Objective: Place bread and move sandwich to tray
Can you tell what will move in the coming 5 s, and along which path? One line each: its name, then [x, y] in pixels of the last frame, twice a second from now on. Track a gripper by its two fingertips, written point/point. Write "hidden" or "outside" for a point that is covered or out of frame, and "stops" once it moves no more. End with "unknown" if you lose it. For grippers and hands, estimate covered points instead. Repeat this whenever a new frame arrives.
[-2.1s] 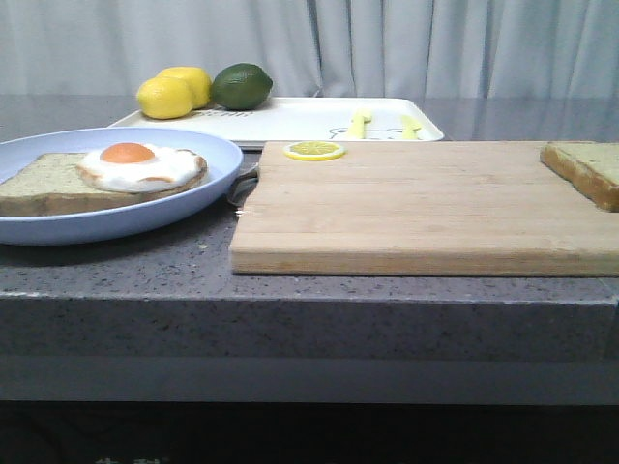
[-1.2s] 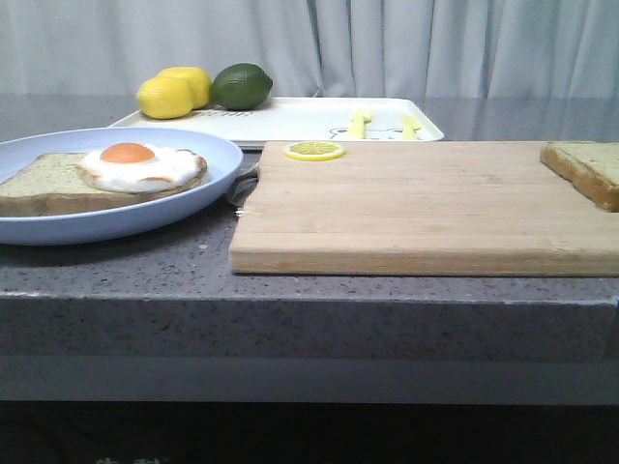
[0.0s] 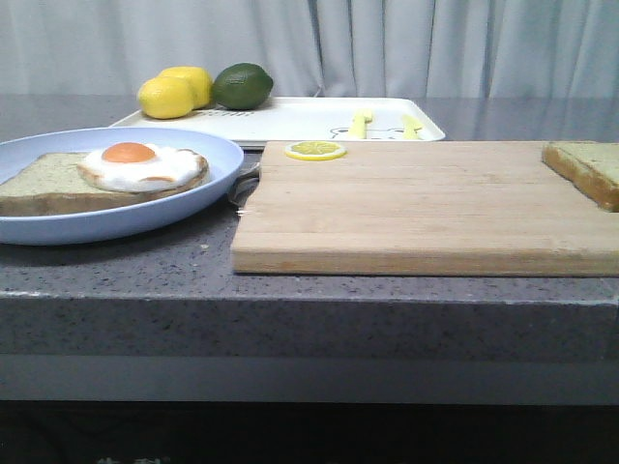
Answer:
plain bread slice: [594, 174] [594, 174] [594, 174] [594, 174] [594, 174] [594, 174] [594, 174] [594, 174] [592, 167] [584, 132] [575, 97]

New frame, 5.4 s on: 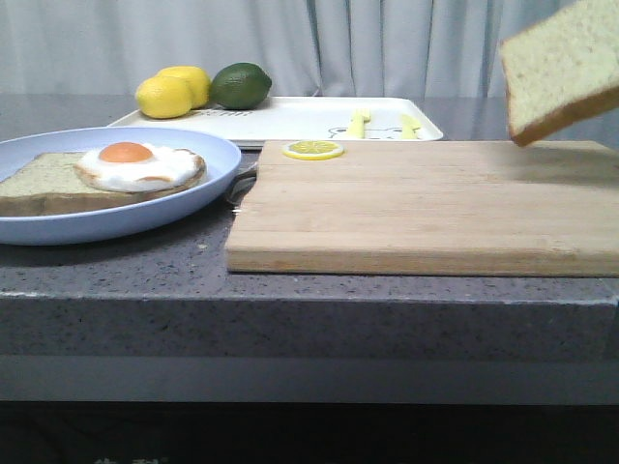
plain bread slice: [569, 70] hidden [95, 34] [97, 96] [99, 145] [99, 145] [99, 145] [99, 145] [99, 145] [97, 144] [94, 143]
robot's right gripper: outside outside outside [205, 74]/[208, 79] [208, 79]/[231, 110] [442, 80]/[442, 80] outside outside outside outside outside

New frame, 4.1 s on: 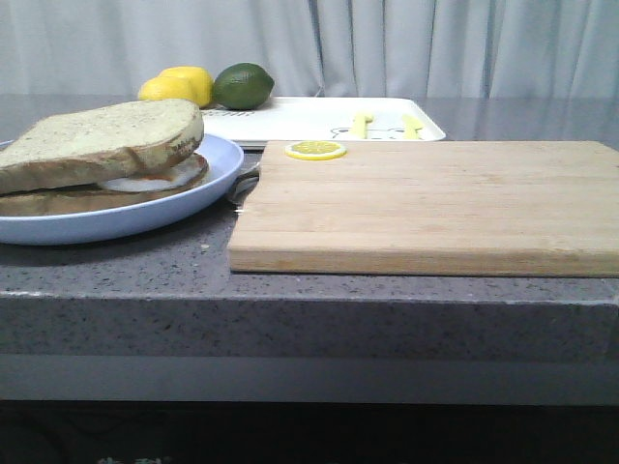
plain bread slice: [99, 145] [96, 144] [94, 143] [93, 123] [152, 71] [240, 28] [274, 76] [277, 89] stops
blue plate: [104, 187] [101, 186] [98, 185] [96, 170] [150, 109] [234, 52] [270, 102] [272, 115] stops
bread slice with fried egg: [100, 181] [97, 180] [95, 180] [93, 166] [151, 108] [240, 53] [275, 102] [277, 111] stops
yellow plastic fork: [359, 125] [359, 125] [359, 125] [359, 125] [359, 125] [359, 125] [365, 125] [389, 126] stops
robot's left gripper: outside outside outside outside outside [163, 32]/[165, 30] [194, 89]/[198, 86] [148, 50]/[167, 34] outside outside outside

